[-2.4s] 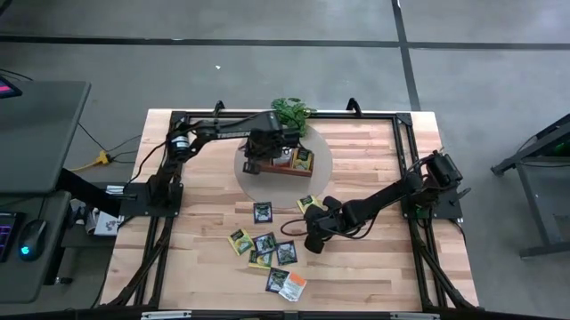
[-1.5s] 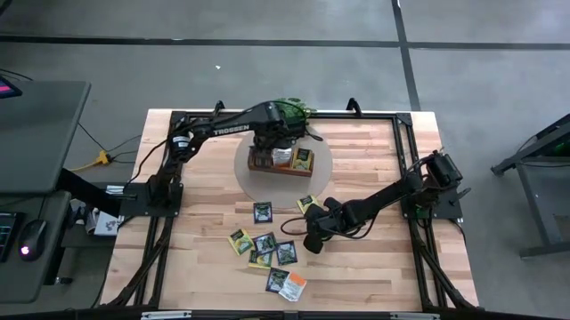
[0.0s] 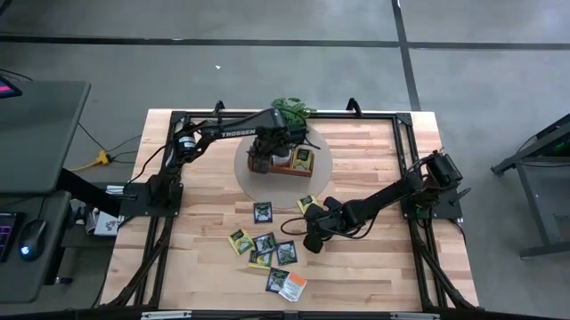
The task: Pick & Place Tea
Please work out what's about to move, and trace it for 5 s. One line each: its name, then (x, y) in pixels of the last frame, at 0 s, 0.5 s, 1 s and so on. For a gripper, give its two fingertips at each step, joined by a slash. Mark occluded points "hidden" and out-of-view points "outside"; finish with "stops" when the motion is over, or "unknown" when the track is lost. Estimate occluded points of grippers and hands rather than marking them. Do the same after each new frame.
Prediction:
robot's left gripper: (256, 152)/(256, 152) (256, 148)/(255, 153) (255, 137)/(254, 147) (259, 134)/(258, 144) (257, 136)/(256, 145) (259, 141)/(258, 149) (262, 134)/(261, 143) (259, 153)/(259, 161) (258, 163)/(258, 165) (264, 163)/(264, 163) (266, 155)/(266, 155)

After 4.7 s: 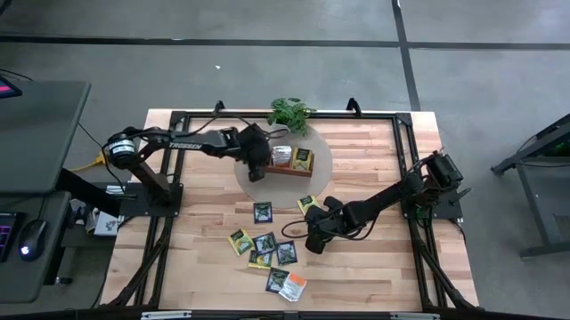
robot's left gripper: (265, 160)/(265, 160) (265, 148)/(265, 148) (253, 167)/(253, 167) (250, 192)/(250, 192) (250, 196)/(250, 196) (250, 197)/(250, 197) (250, 197)/(250, 197) (250, 201)/(250, 201) (249, 200)/(255, 205) (249, 202)/(256, 204) (253, 204)/(259, 205)
robot's right gripper: (310, 225)/(310, 225) (310, 225)/(310, 225) (306, 224)/(306, 224) (279, 218)/(279, 218) (264, 222)/(264, 222) (267, 219)/(267, 219) stops

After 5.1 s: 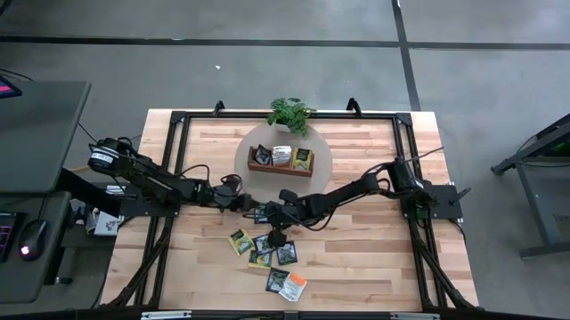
dark tea packet: (263, 213) (263, 213) (263, 212) (263, 212) (263, 211) (262, 206) (263, 185) (263, 164) (263, 155) stops
robot's left gripper: (253, 204)/(259, 205) (257, 205)/(263, 206) (260, 208)/(265, 209) (262, 207)/(263, 207) (262, 207)/(262, 207) (264, 204)/(264, 204) (262, 191)/(262, 191) (259, 160)/(259, 160) (258, 148)/(258, 148) (263, 149)/(263, 149) (263, 151)/(263, 151)
robot's right gripper: (269, 220)/(269, 220) (268, 220)/(268, 220) (269, 220)/(269, 220) (270, 221)/(270, 221) (270, 220)/(270, 220) (279, 220)/(280, 217) (293, 229)/(293, 227) stops

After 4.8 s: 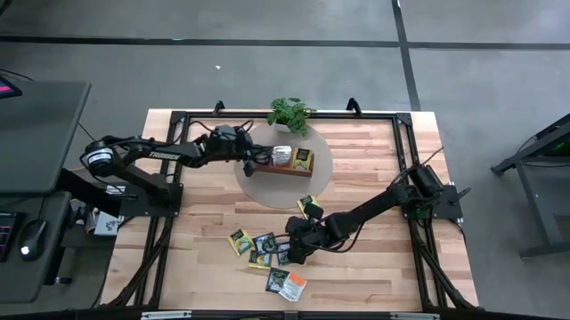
dark tea packet: (265, 244) (265, 244) (265, 244) (265, 244) (265, 244) (265, 244) (265, 244) (265, 243) (265, 239) (265, 228) (266, 226)
robot's left gripper: (265, 150)/(265, 150) (264, 150)/(264, 150) (261, 145)/(264, 149) (260, 142)/(263, 149) (261, 181)/(262, 185) (247, 211)/(248, 215) (247, 222)/(248, 225) (254, 229)/(255, 232) (254, 231)/(255, 235) (254, 226)/(255, 229) (253, 219)/(255, 221)
robot's right gripper: (290, 233)/(291, 230) (290, 232)/(290, 230) (290, 233)/(291, 230) (290, 234)/(291, 232) (290, 234)/(290, 234) (276, 243)/(276, 243) (270, 245)/(270, 245) (270, 245)/(270, 245) (274, 240)/(274, 240) (275, 228)/(275, 228) (275, 226)/(275, 226)

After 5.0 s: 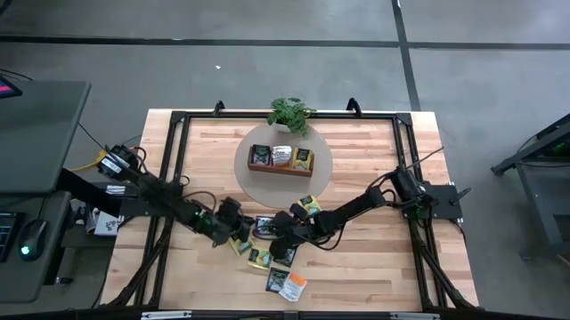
dark tea packet: (266, 226) (266, 225) (266, 225) (265, 224) (265, 224) (262, 218) (255, 210) (246, 201) stops
robot's left gripper: (253, 219)/(255, 221) (253, 222)/(257, 225) (255, 222)/(261, 226) (256, 221)/(261, 224) (258, 222)/(258, 223) (258, 216)/(258, 216) (246, 211)/(246, 211) (239, 202)/(239, 202) stops
robot's right gripper: (275, 226)/(275, 226) (275, 226)/(275, 226) (273, 226)/(273, 226) (271, 227)/(271, 227) (271, 227)/(271, 227) (272, 225)/(273, 224) (274, 221)/(275, 218) (261, 211)/(262, 209) (258, 202)/(261, 196) (255, 198)/(259, 187) (252, 198)/(256, 188)

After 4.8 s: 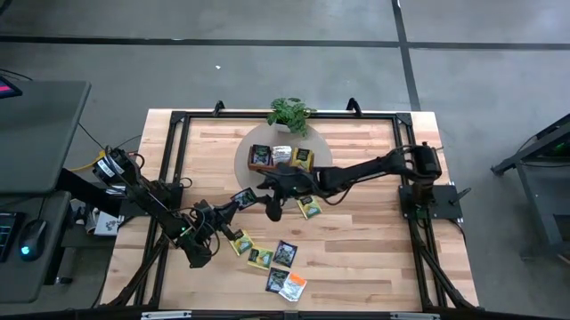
dark tea packet: (244, 199) (244, 199) (244, 199) (245, 200) (250, 198) (256, 172) (260, 155) stops
robot's left gripper: (239, 202)/(239, 202) (239, 202)/(239, 202) (239, 202)/(239, 202) (239, 203)/(239, 203) (237, 200)/(242, 205) (237, 200)/(243, 208) (239, 205)/(245, 213) (239, 204)/(245, 212) (243, 201)/(250, 209) stops
robot's right gripper: (254, 198)/(257, 188) (252, 197)/(255, 188) (252, 196)/(253, 191) (253, 195)/(253, 195) (254, 196)/(254, 196) (266, 184)/(266, 184) (269, 151)/(269, 151) (265, 150)/(265, 150) (260, 141)/(260, 141) (268, 146)/(268, 146) (267, 152)/(267, 152)

